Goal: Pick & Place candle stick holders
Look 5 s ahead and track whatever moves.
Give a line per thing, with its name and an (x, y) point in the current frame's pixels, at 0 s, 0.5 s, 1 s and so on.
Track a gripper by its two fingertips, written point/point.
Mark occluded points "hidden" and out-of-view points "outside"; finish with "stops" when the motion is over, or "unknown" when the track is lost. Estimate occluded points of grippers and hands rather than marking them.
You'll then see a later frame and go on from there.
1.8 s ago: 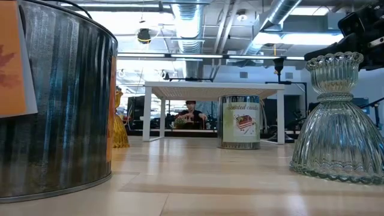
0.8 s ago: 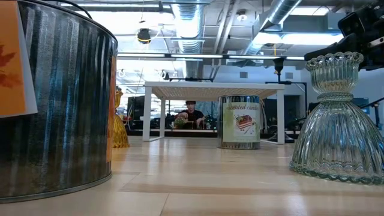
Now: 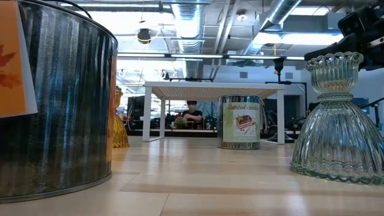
right gripper: (304, 57)/(307, 59) (304, 57)/(307, 59) (304, 57)/(307, 59) (304, 56)/(307, 59) (304, 56)/(307, 59) (304, 56)/(307, 59) (304, 56)/(307, 59) (302, 51)/(308, 55) (300, 39)/(316, 50) (306, 33)/(342, 52) (314, 48)/(357, 53)

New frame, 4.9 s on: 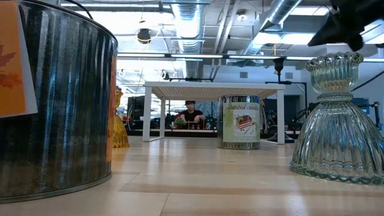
right gripper: (308, 45)/(355, 50) (334, 60)/(366, 63) (337, 66)/(381, 69) (336, 80)/(381, 81) (333, 89)/(367, 89) (330, 92)/(355, 90) (326, 92)/(350, 91) (322, 92)/(346, 91) (325, 94)/(338, 94) (322, 75)/(330, 75) (312, 43)/(318, 43)

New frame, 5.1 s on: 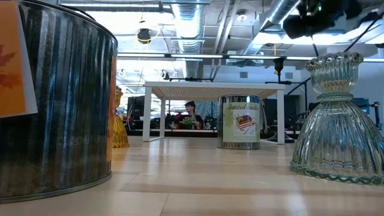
black metal candlestick holder: (317, 53) (310, 38) (304, 43) (270, 25) (237, 35) (235, 49) (235, 56) (236, 57) (241, 55) stops
right gripper: (310, 37)/(315, 36) (299, 22)/(305, 21) (292, 30)/(296, 30) (262, 10)/(266, 11) (229, 22)/(233, 23) (227, 41)/(231, 43) (227, 52)/(231, 53) (229, 53)/(232, 55) (231, 53)/(236, 58) (250, 36)/(257, 43) (265, 47)/(273, 54)

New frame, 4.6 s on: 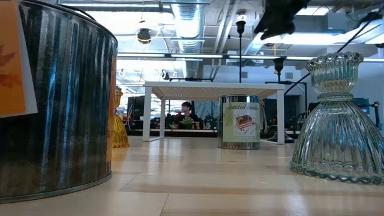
black metal candlestick holder: (280, 100) (280, 100) (280, 100) (280, 100) (280, 100) (280, 100) (284, 89) (290, 72) (284, 44) (260, 38) (251, 39)
right gripper: (254, 32)/(262, 40) (267, 51)/(275, 57) (281, 69)/(289, 75) (283, 80)/(293, 83) (274, 83)/(284, 88) (275, 88)/(280, 91) (279, 75)/(283, 78) (286, 59)/(289, 62) (280, 31)/(284, 34) (257, 21)/(260, 23) (248, 24)/(251, 27)

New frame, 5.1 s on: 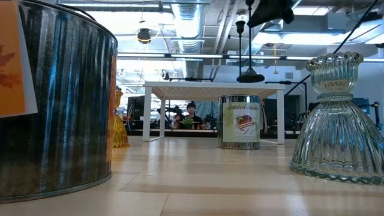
right gripper: (247, 25)/(250, 28) (245, 29)/(249, 32) (244, 34)/(248, 37) (243, 35)/(247, 38) (243, 35)/(249, 40) (263, 20)/(268, 28) (287, 13)/(290, 23) (296, 45)/(299, 47) (278, 52)/(281, 56) stops

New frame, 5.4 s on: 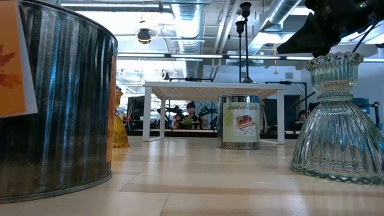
amber glass candlestick holder: (113, 117) (113, 117) (113, 117) (113, 117) (113, 117) (113, 117) (113, 117) (113, 117) (113, 117) (116, 113) (118, 109)
left gripper: outside outside outside outside outside (125, 114)/(90, 112) (139, 120)/(105, 120) (139, 123)/(109, 122) (138, 123)/(125, 122) (140, 117)/(131, 116) (142, 110)/(135, 109)
right gripper: (277, 50)/(280, 54) (277, 50)/(280, 54) (277, 51)/(280, 55) (277, 53)/(280, 56) (276, 52)/(279, 56) (274, 53)/(277, 56) (274, 53)/(277, 56) (274, 53)/(277, 56) (275, 53)/(278, 57) (276, 55)/(279, 59) (276, 58)/(279, 61)

